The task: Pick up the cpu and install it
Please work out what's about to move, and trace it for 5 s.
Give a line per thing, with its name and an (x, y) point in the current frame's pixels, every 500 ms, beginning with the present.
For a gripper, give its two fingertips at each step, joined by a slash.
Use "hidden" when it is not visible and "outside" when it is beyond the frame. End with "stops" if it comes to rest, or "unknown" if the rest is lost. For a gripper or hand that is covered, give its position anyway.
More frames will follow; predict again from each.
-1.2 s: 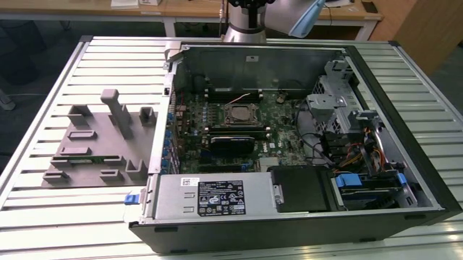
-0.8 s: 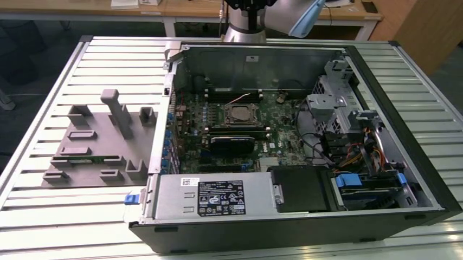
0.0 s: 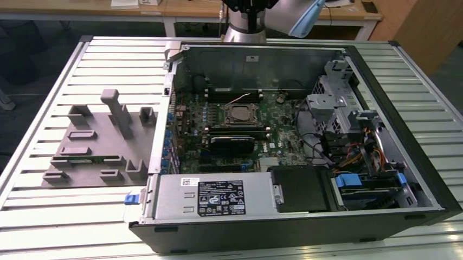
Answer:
gripper: (252, 29)/(252, 29) (252, 31)/(251, 31) (251, 34)/(251, 34) (251, 36)/(251, 36) (251, 39)/(250, 39) (250, 42)/(250, 42) (250, 44)/(250, 44) (250, 47)/(249, 47) (249, 49)/(249, 49) (249, 52)/(249, 52) (249, 55)/(248, 55)

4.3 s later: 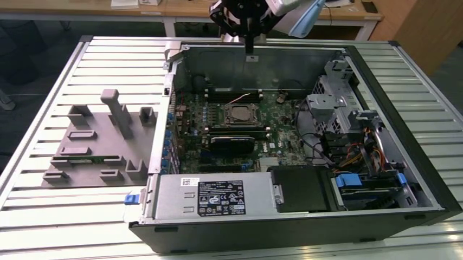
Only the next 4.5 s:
gripper: (249, 50)/(249, 51) (249, 54)/(249, 54) (248, 57)/(248, 57) (248, 61)/(248, 61) (247, 65)/(247, 65) (247, 69)/(247, 69) (247, 72)/(246, 72) (246, 74)/(246, 74) stops

